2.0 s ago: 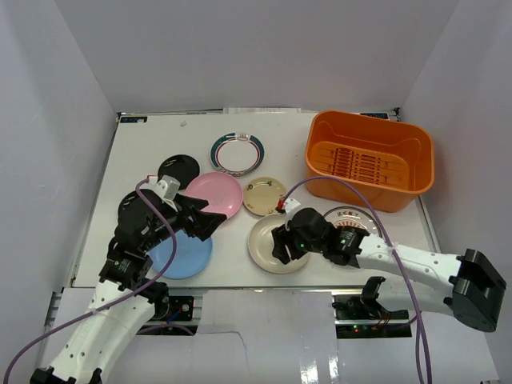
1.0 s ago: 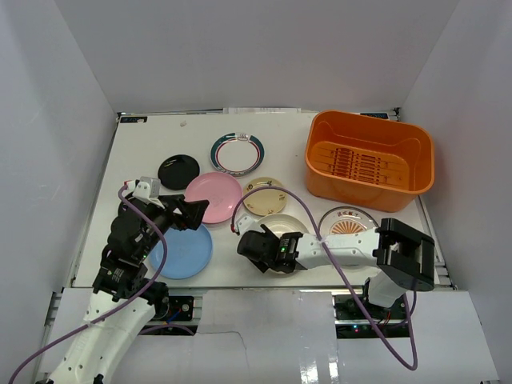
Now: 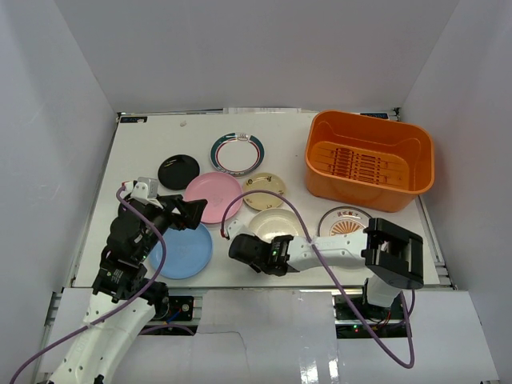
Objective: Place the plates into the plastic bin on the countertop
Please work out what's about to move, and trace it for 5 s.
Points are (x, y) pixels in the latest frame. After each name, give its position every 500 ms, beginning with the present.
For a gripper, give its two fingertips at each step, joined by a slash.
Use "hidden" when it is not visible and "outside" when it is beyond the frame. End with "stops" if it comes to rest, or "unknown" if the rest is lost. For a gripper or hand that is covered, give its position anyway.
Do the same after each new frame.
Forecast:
cream plate: (277, 238) (297, 164) (352, 146) (360, 158) (358, 163) (358, 163) (358, 163) (358, 163) (358, 163) (358, 163) hidden
pink plate: (214, 197) (214, 197) (214, 197) (214, 197) (214, 197) (214, 197) (213, 195) (209, 185) (303, 125) (368, 146) (362, 162)
robot's right gripper: (255, 256)/(255, 256) (250, 195)/(250, 195) (334, 136)/(334, 136) (330, 155)/(338, 154) (267, 179)/(283, 176) (238, 208)/(250, 211) (236, 205)/(239, 207) (237, 195)/(237, 195) (327, 139)/(327, 139) (396, 162)/(396, 162) (374, 161)/(389, 172)

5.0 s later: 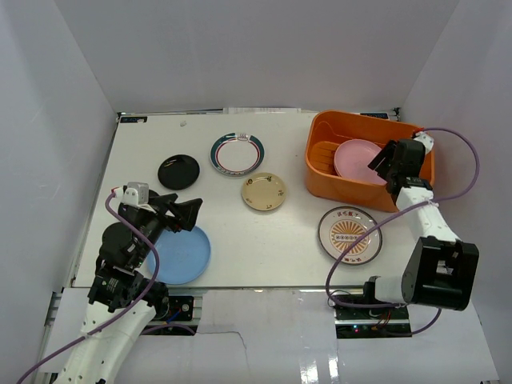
blue plate: (178, 254) (178, 254) (185, 253) (214, 239) (332, 158) (357, 152) (361, 161) (366, 162) stops
orange sunburst plate: (350, 235) (350, 235) (350, 235) (350, 235) (350, 235) (350, 235) (350, 235) (350, 235) (350, 235) (349, 239) (311, 245)
robot's left gripper: (177, 193)/(200, 198) (160, 185)/(186, 185) (154, 189)/(181, 187) (153, 189)/(179, 187) (156, 190)/(182, 188) (165, 190)/(191, 190) (217, 209)/(234, 210) (282, 240)/(299, 244) (312, 235)/(324, 237) (326, 229)/(326, 229) (285, 233)/(285, 233)
robot's right gripper: (374, 161)/(389, 171) (255, 213)/(270, 210) (203, 247)/(213, 243) (230, 229)/(230, 229) (377, 144)/(377, 144) (381, 168)/(382, 169) (369, 147)/(384, 158) (317, 172)/(328, 174) (318, 198)/(327, 197) (317, 205)/(326, 204) (312, 210)/(327, 207)

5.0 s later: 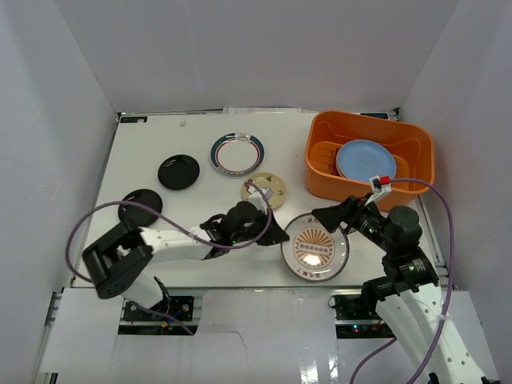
orange sunburst plate: (314, 247) (273, 218) (262, 218) (304, 146) (355, 147) (359, 161) (363, 164) stops
robot's left gripper: (288, 236)/(288, 236) (244, 215)/(244, 215) (234, 215)/(234, 215) (193, 193)/(216, 198) (187, 211)/(211, 217) (188, 211)/(213, 216) (199, 207)/(224, 208) (214, 190)/(235, 182) (206, 189)/(221, 176) (219, 172)/(226, 166) (221, 161)/(222, 160)
robot's right gripper: (312, 210)/(327, 207) (299, 219)/(312, 215) (293, 217)/(293, 217) (323, 157)/(323, 157) (382, 156)/(382, 156) (377, 165)/(385, 172) (374, 148)/(395, 162) (337, 160)/(356, 166) (306, 189)/(319, 186) (291, 203)/(303, 198) (286, 209)/(298, 203)

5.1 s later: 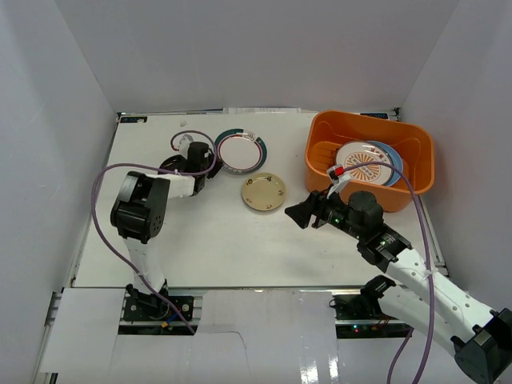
orange sunburst plate: (364, 164) (364, 164) (364, 164) (364, 164) (364, 164) (365, 164) (372, 165) (378, 166) stops
green-rimmed white plate: (240, 150) (230, 143) (237, 172) (253, 173) (330, 135) (357, 149) (356, 161) stops
small tan plate: (264, 191) (264, 191) (264, 191) (264, 191) (264, 191) (264, 191) (264, 191) (264, 191) (265, 191) (265, 191) (257, 200)
robot's left gripper: (219, 161)/(220, 160) (202, 151)/(203, 150) (208, 180)/(209, 180) (207, 195)/(218, 194) (193, 204)/(214, 208) (193, 205)/(214, 209) (198, 208)/(218, 209) (216, 212)/(234, 205) (235, 203)/(246, 199) (246, 188)/(246, 188) (237, 199)/(237, 199)
robot's right gripper: (285, 209)/(298, 204) (270, 202)/(287, 196) (263, 186)/(281, 181) (266, 181)/(267, 181) (359, 142)/(359, 142) (373, 163)/(373, 163) (373, 160)/(389, 172) (349, 154)/(368, 162) (287, 203)/(292, 201) (277, 214)/(285, 211) (274, 208)/(297, 200)

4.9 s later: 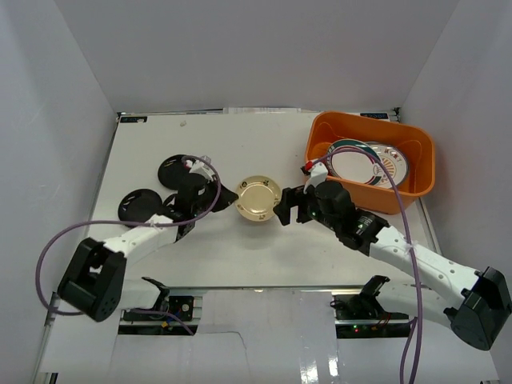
small tan plate: (258, 198) (254, 211) (333, 149) (364, 162) stops
small black plate: (178, 172) (178, 172) (178, 172) (178, 172) (178, 172) (178, 172) (178, 172) (177, 171) (196, 173) (336, 149) (364, 161)
robot's left gripper: (237, 196)/(237, 196) (231, 208)/(232, 208) (185, 188)/(208, 195) (183, 203)/(207, 208) (179, 202)/(204, 207) (159, 192)/(185, 192) (164, 193)/(190, 193) (166, 192)/(192, 192) (166, 191)/(192, 192) (168, 192)/(194, 193) (170, 192)/(196, 194)
robot's right gripper: (274, 208)/(297, 200) (272, 202)/(272, 202) (352, 151)/(352, 151) (379, 162)/(383, 166) (375, 148)/(392, 159) (230, 168)/(245, 167) (198, 179)/(209, 180) (194, 174)/(196, 176) (211, 182)/(211, 182) (366, 142)/(366, 142) (383, 167)/(387, 170)

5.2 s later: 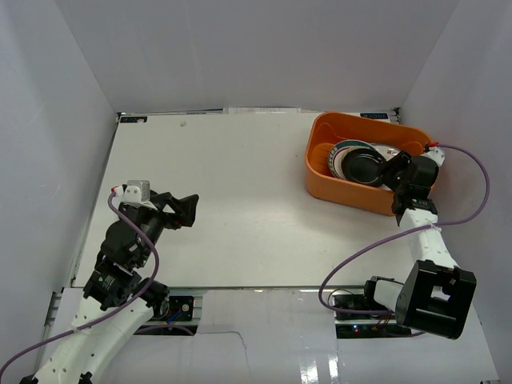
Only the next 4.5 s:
small black plate: (140, 208) (140, 208) (140, 208) (140, 208) (140, 208) (167, 211) (292, 131) (371, 157) (367, 167) (365, 168)
robot's left gripper: (170, 192)/(196, 194) (169, 191)/(194, 192) (150, 181)/(177, 181) (155, 189)/(182, 188) (155, 190)/(181, 188) (148, 189)/(175, 188) (163, 191)/(189, 193) (173, 197)/(198, 200) stops
robot's right gripper: (381, 165)/(391, 173) (305, 162)/(319, 163) (185, 201)/(197, 198) (163, 207)/(171, 206) (157, 205)/(161, 206) (179, 211)/(179, 211) (321, 137)/(321, 137) (389, 167)/(389, 167) (385, 168)/(396, 177) (358, 145)/(377, 154)

